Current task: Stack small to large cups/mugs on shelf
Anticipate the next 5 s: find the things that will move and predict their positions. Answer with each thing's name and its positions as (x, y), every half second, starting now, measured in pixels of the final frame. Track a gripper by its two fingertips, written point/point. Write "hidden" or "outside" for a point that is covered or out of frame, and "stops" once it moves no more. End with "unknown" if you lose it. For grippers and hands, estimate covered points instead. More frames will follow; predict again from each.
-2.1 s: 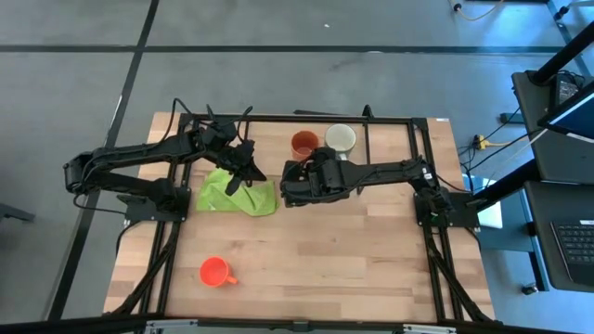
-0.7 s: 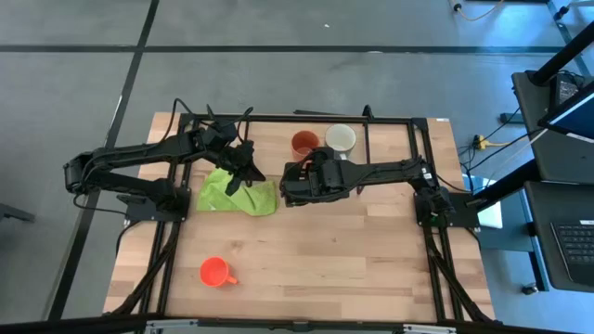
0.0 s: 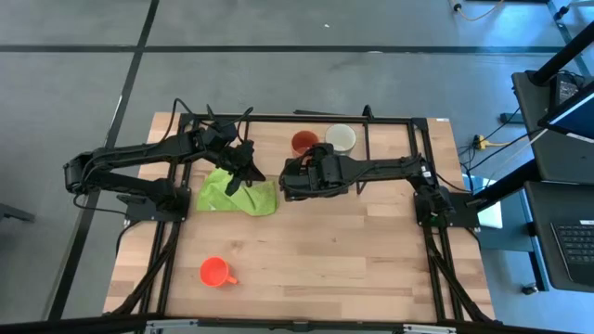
robot's left gripper: (265, 180)/(265, 180) (265, 179)/(265, 179) (265, 179)/(265, 179) (255, 191)/(255, 191) (254, 194)/(254, 195) (218, 219)/(218, 219) (198, 232)/(197, 237) (202, 243)/(202, 249) (206, 258)/(207, 263) (208, 257)/(209, 262) (209, 255)/(210, 258)
robot's right gripper: (314, 163)/(314, 163) (308, 164)/(308, 164) (311, 166)/(311, 166) (263, 189)/(271, 185) (260, 201)/(267, 196) (263, 217)/(271, 211) (262, 234)/(269, 228) (263, 241)/(269, 234) (254, 242)/(260, 233) stops

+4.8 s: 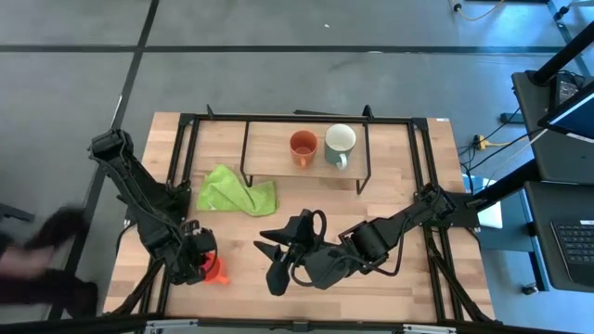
bright orange cup: (213, 270) (209, 273) (218, 234) (249, 183) (263, 157) (263, 153) (263, 151) stops
robot's left gripper: (209, 253)/(210, 259) (210, 258)/(210, 258) (221, 223)/(221, 223) (254, 163)/(254, 163) (269, 138)/(269, 138) (269, 139)/(269, 139) (271, 140)/(271, 141) (273, 136)/(272, 138) (266, 129)/(265, 132) (222, 165)/(219, 168) (198, 166)/(196, 169)
robot's right gripper: (254, 243)/(260, 234) (253, 239)/(259, 231) (274, 217)/(281, 209) (285, 212)/(293, 205) (285, 214)/(293, 208) (287, 221)/(294, 215) (286, 220)/(293, 215) (285, 219)/(293, 215) (288, 215)/(296, 211) (307, 186)/(315, 178) (320, 184)/(327, 175)

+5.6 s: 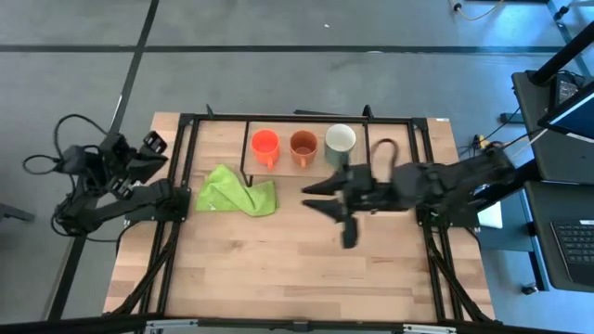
robot's left gripper: (166, 157)/(164, 160) (161, 167)/(158, 170) (185, 177)/(182, 180) (218, 178)/(217, 180) (231, 186)/(230, 189) (233, 179)/(232, 181) (236, 189)/(236, 192) stops
robot's right gripper: (297, 203)/(297, 192) (375, 191)/(372, 187) (407, 216)/(400, 207) (423, 207)/(417, 199) (417, 202)/(412, 194) (405, 212)/(401, 203) (395, 245)/(389, 238) stops

